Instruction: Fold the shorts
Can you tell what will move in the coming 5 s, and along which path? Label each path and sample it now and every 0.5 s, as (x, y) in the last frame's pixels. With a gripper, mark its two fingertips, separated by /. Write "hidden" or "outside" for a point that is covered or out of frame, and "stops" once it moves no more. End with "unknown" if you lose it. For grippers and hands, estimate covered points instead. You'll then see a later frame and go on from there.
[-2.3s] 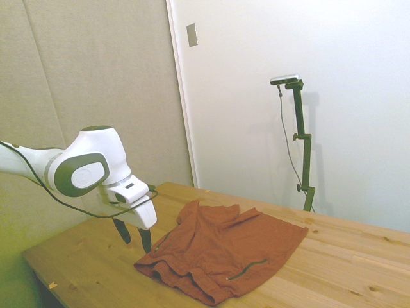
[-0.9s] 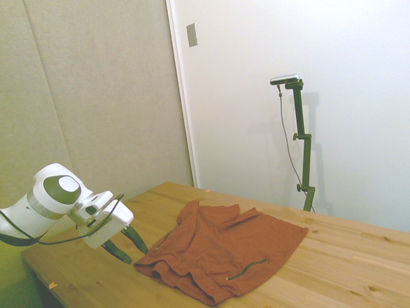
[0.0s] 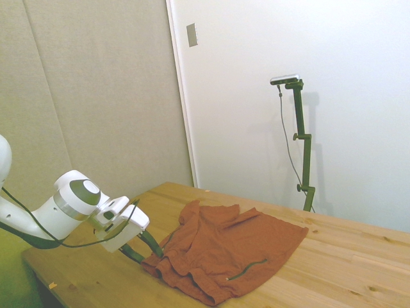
gripper: (161, 254)/(146, 263) (154, 257)/(145, 262) (151, 261)/(147, 263) (149, 244)/(149, 244) (166, 225)/(166, 225) (192, 247)/(192, 247) (208, 276)/(208, 276) (215, 283)/(208, 279) (171, 224)/(158, 232) (155, 218)/(139, 231) (172, 224)/(157, 238)

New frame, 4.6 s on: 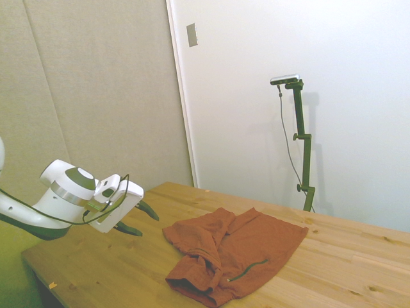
rust-orange shorts: (232, 252) (232, 252) (232, 252) (233, 252) (234, 252) (235, 252) (235, 253) (236, 251) (236, 249) (239, 249) (241, 252)
gripper: (159, 219)/(143, 233) (172, 223)/(157, 237) (181, 221)/(167, 234) (185, 220)/(172, 233) (193, 215)/(179, 228) (192, 216)/(180, 226) (189, 221)/(183, 226) (187, 222)/(187, 222) (211, 188)/(211, 188) (243, 183)/(243, 183) (278, 194)/(278, 194)

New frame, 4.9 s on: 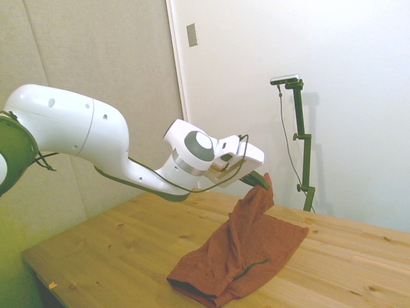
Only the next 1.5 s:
gripper: (270, 189)/(270, 189) (291, 204)/(288, 205) (267, 204)/(252, 204) (193, 233)/(171, 223)

